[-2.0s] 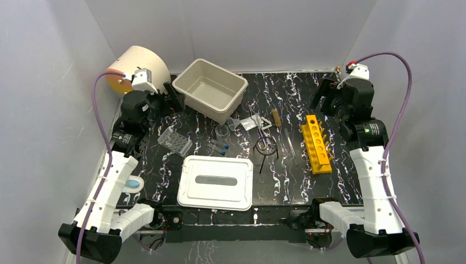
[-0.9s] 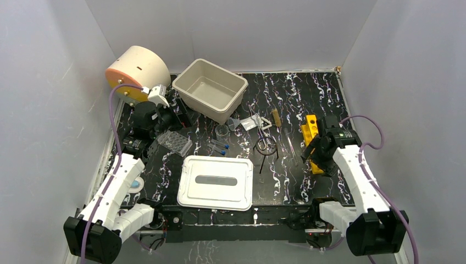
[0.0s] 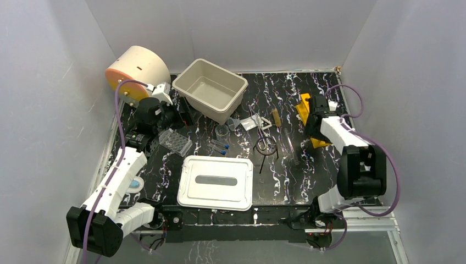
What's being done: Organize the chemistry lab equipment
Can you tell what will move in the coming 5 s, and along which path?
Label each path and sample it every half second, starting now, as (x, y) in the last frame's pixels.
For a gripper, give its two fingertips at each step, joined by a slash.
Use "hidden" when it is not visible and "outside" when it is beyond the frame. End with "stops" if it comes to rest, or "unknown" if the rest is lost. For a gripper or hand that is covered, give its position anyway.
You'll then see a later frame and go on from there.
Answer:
large glass test tube: (291, 148) (291, 148) (291, 148) (292, 148) (293, 147) (292, 141) (290, 113) (287, 98) (283, 91) (280, 98) (276, 104)
robot's left gripper: (183, 116)/(201, 112) (182, 116)/(201, 112) (183, 120)/(201, 115) (185, 118)/(203, 112) (190, 113)/(207, 108) (203, 106)/(220, 104) (245, 105)/(260, 102) (269, 113)/(281, 111) (276, 117)/(280, 116) (275, 121)/(277, 121) (267, 126)/(269, 128)
robot's right gripper: (312, 137)/(326, 141) (306, 126)/(323, 132) (289, 139)/(297, 140) (286, 145)/(295, 145) (289, 138)/(293, 138) (291, 126)/(295, 126) (289, 93)/(292, 94) (281, 95)/(283, 97) (277, 96)/(279, 97) (271, 97)/(277, 103) (269, 101)/(276, 106)

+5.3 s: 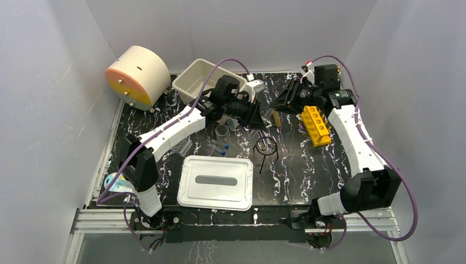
large glass test tube: (274, 109) (273, 109) (284, 97) (299, 81) hidden hidden hidden hidden hidden hidden hidden
robot's left gripper: (264, 127)/(266, 128) (262, 127)/(264, 128) (245, 107)/(260, 111) (211, 103)/(229, 100) (199, 113)/(217, 108) (201, 116)/(218, 110) (202, 118)/(218, 111) (201, 118)/(217, 111) (200, 118)/(217, 111) stops
robot's right gripper: (270, 105)/(273, 108) (269, 106)/(272, 108) (281, 81)/(284, 83) (308, 67)/(312, 68) (316, 74)/(320, 75) (319, 73)/(323, 74) (317, 77)/(321, 79) (314, 83)/(318, 84) (312, 89)/(315, 89) (308, 89)/(317, 92) (305, 82)/(323, 87)

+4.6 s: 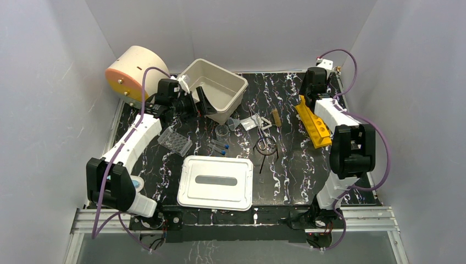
blue-capped tube: (216, 150) (216, 150) (216, 150) (216, 150) (216, 150) (216, 150) (216, 150) (216, 150) (216, 149) (216, 147) (217, 114)
robot's left gripper: (200, 118)/(216, 111) (198, 119)/(214, 112) (197, 122)/(214, 113) (196, 128)/(210, 119) (195, 133)/(205, 126) (183, 127)/(195, 119) (181, 128)/(194, 120) (181, 128)/(194, 120) (178, 129)/(192, 120) (165, 127)/(180, 116) (173, 119)/(188, 107)
robot's right gripper: (307, 89)/(317, 92) (305, 81)/(323, 86) (266, 83)/(283, 81) (248, 111)/(259, 110) (237, 128)/(243, 126) (223, 151)/(227, 149) (220, 152)/(226, 148) (219, 151)/(223, 147) (214, 146)/(215, 144) (211, 143)/(212, 142) (203, 113)/(204, 112)

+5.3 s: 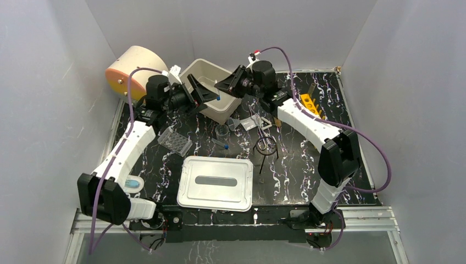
blue-capped tube: (218, 90) hidden hidden hidden hidden hidden hidden (228, 73) hidden hidden hidden
robot's left gripper: (207, 106)/(218, 96) (220, 98)/(221, 95) (220, 102)/(221, 101) (220, 112)/(221, 112) (220, 115)/(221, 115) (216, 104)/(227, 99) (219, 77)/(223, 70) (223, 79)/(225, 76) (223, 77)/(224, 76) (219, 80)/(220, 80) (175, 100)/(177, 99)
robot's right gripper: (216, 85)/(217, 86) (212, 87)/(213, 88) (217, 81)/(223, 87) (218, 93)/(223, 97) (218, 98)/(220, 100) (227, 90)/(227, 91) (231, 69)/(231, 70) (232, 70)/(232, 71) (233, 71)/(233, 73) (234, 71)/(236, 83) (245, 77)/(252, 85)

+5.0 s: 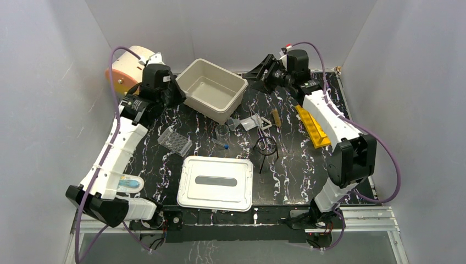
robot's left gripper: (182, 95)/(184, 94) (166, 120)/(168, 119) (166, 123)/(167, 123) (165, 122)/(167, 122) (165, 124)/(167, 124) (167, 126)/(169, 126) (167, 125)/(169, 125) (165, 122)/(171, 120) (158, 115)/(175, 110) (156, 96)/(176, 90) (158, 100)/(177, 94)
robot's right gripper: (243, 76)/(250, 85) (248, 83)/(258, 88) (250, 81)/(260, 86) (252, 80)/(263, 84) (252, 80)/(263, 84) (253, 78)/(264, 83) (256, 76)/(267, 80) (256, 76)/(267, 80) (241, 83)/(253, 85) (214, 129)/(221, 124) (221, 151)/(230, 144)

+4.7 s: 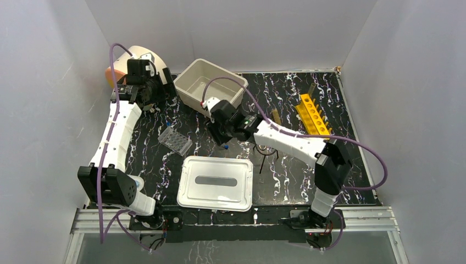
blue-capped tube: (220, 144) hidden hidden hidden hidden (217, 145) (215, 141) (225, 120) (235, 102) stops
robot's left gripper: (157, 98)/(176, 92) (158, 101)/(177, 94) (158, 101)/(178, 94) (159, 101)/(178, 94) (158, 101)/(177, 93) (157, 101)/(175, 92) (161, 100)/(178, 90) (187, 96)/(201, 89) (223, 109)/(231, 103) (233, 105)/(235, 101) (235, 108)/(236, 107)
robot's right gripper: (215, 139)/(222, 134) (220, 152)/(229, 145) (220, 149)/(230, 142) (218, 149)/(225, 143) (214, 146)/(219, 142) (212, 143)/(213, 141) (208, 133)/(210, 132) (223, 101)/(225, 101) (233, 92)/(234, 92) (233, 92)/(234, 93) (232, 95)/(234, 98)

